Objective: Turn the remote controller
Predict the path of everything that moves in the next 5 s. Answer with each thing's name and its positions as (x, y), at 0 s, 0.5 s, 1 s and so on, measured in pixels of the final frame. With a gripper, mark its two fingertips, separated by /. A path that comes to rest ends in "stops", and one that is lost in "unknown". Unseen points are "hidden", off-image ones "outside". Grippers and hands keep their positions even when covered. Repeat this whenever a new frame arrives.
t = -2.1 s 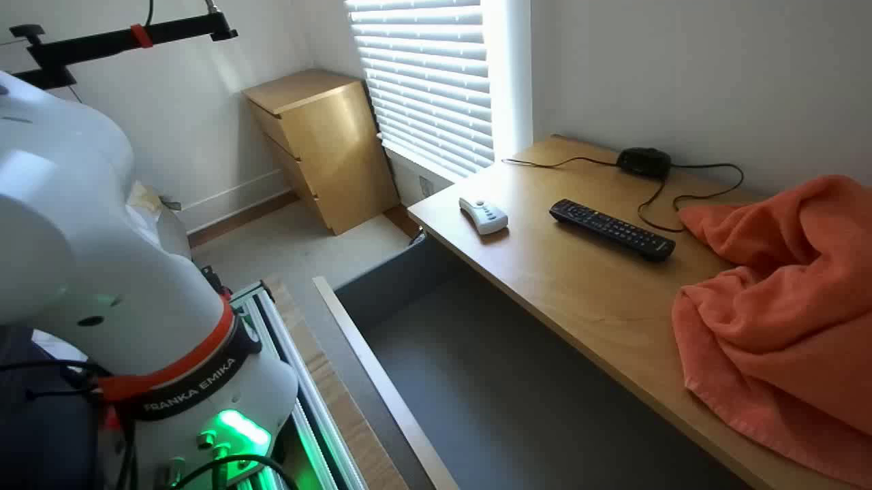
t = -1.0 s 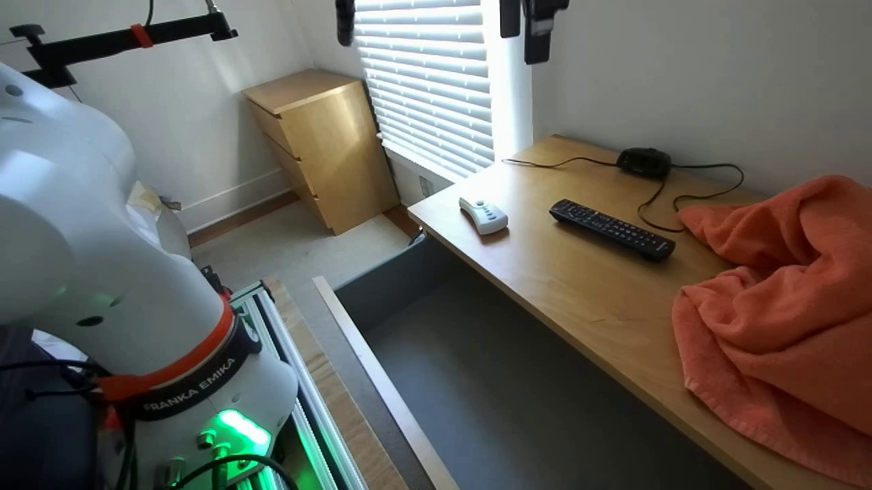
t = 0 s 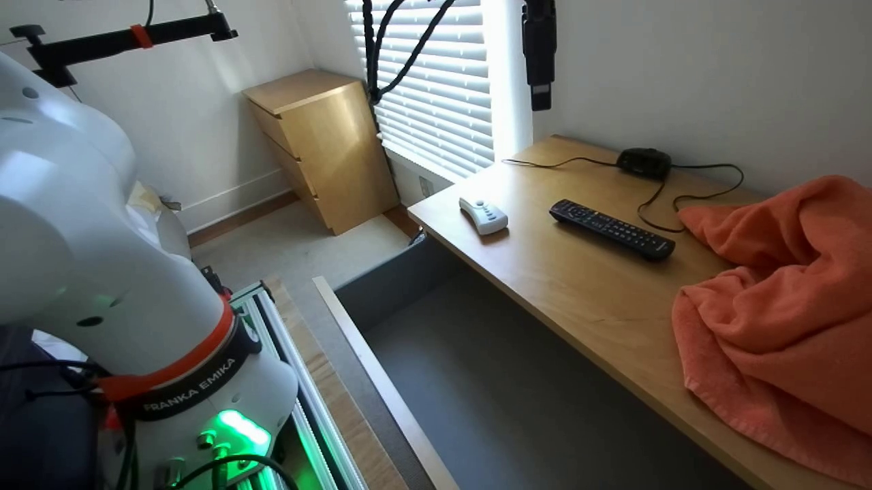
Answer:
black remote control: (612, 229) (612, 229) (612, 229) (612, 229) (612, 229) (612, 229) (612, 229) (614, 227) (609, 220) (603, 212) (602, 209)
gripper: (544, 109)/(542, 75) (556, 146)/(573, 117) (573, 187)/(595, 164) (581, 192)/(602, 169) (583, 209)/(604, 187) (594, 225)/(615, 204) (598, 234)/(621, 214) (601, 237)/(618, 228) (585, 227)/(609, 224) (585, 216)/(613, 218) (583, 212)/(611, 216)

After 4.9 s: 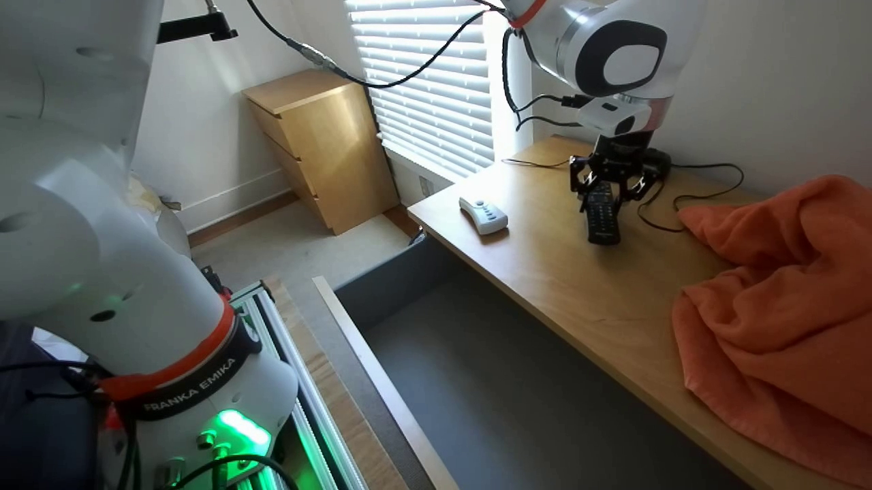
gripper: (583, 212)/(611, 216) (589, 210)/(618, 213) (592, 203)/(619, 210) (594, 210)/(619, 220) (581, 211)/(603, 223) (584, 209)/(607, 220) (588, 196)/(630, 214) (592, 165)/(642, 173) (590, 166)/(644, 164) (585, 180)/(634, 169) (580, 193)/(621, 177)

